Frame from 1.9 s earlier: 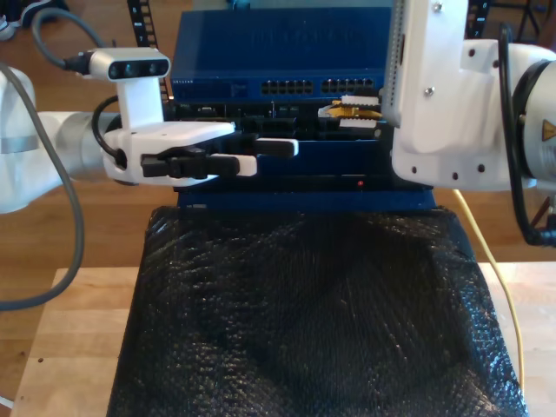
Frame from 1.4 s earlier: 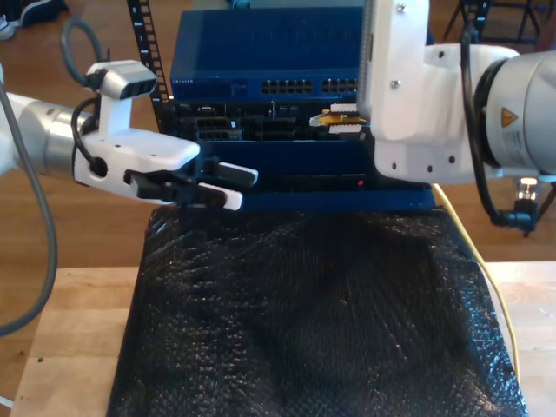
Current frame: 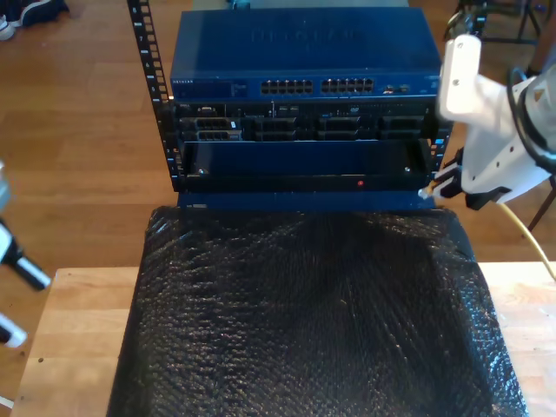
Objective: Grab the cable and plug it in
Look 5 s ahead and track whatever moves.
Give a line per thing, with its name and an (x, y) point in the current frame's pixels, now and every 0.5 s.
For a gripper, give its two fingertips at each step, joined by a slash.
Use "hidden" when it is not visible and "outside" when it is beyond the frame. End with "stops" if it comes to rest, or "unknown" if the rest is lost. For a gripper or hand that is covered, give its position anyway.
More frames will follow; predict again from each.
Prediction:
yellow ethernet cable: (504, 207) (503, 219) (502, 232) (500, 231) (498, 229) (496, 228) (492, 222) (486, 212) (486, 222) (486, 232) (483, 238)
robot's left gripper: (43, 284)/(21, 331) outside outside outside outside outside outside outside stops
robot's right gripper: (451, 192)/(452, 186) (457, 216)/(458, 210) (456, 224)/(457, 218) (456, 226)/(456, 220) (455, 228)/(455, 221) (448, 213)/(449, 207) (440, 200)/(440, 194) (425, 167)/(426, 160) (405, 165)/(406, 158) (399, 140)/(400, 132) (388, 121)/(389, 114)

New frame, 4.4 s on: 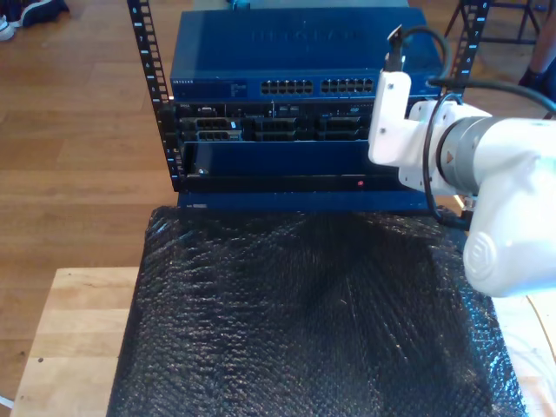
yellow ethernet cable: (486, 231) (482, 236) (485, 245) (480, 245) (477, 243) (473, 240) (471, 239) (468, 233) (467, 230) stops
robot's right gripper: (401, 145)/(402, 138) (388, 120)/(389, 113) (390, 135)/(391, 128) (371, 135)/(371, 128) (372, 129)/(372, 123) (368, 105)/(369, 98) (373, 111)/(375, 104) (377, 93)/(379, 87) (381, 100)/(382, 94) (391, 98)/(393, 93) (379, 102)/(381, 97)

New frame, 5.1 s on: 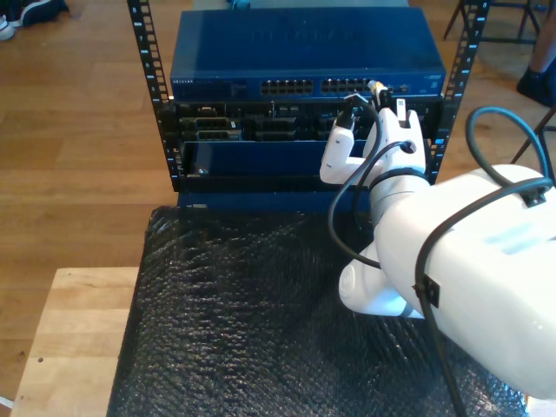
yellow ethernet cable: (462, 230) (459, 228) (457, 228) (453, 228) (451, 228) stops

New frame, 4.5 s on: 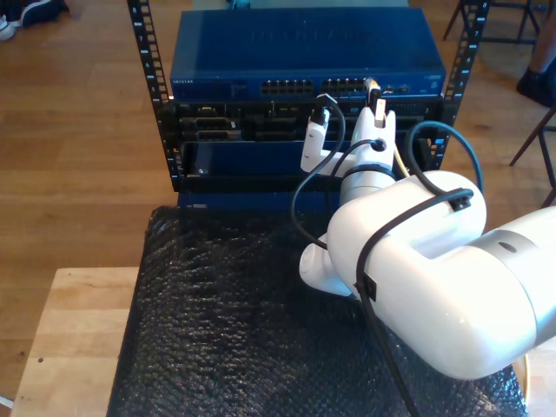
robot's right gripper: (374, 98)/(375, 94) (373, 99)/(374, 95) (373, 101)/(375, 97) (371, 98)/(372, 94) (371, 97)/(372, 92) (371, 95)/(372, 91) (372, 95)/(373, 90) (371, 102)/(373, 92) (367, 103)/(370, 90) (373, 113)/(378, 92) (384, 118)/(392, 84)

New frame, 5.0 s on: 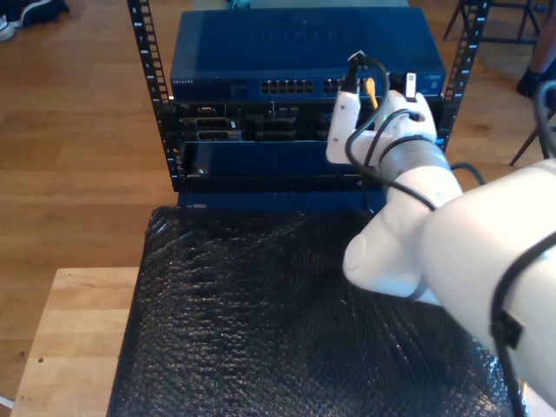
robot's right gripper: (384, 118)/(392, 84) (433, 138)/(438, 89) (546, 146)/(552, 88) outside outside outside outside outside outside outside outside

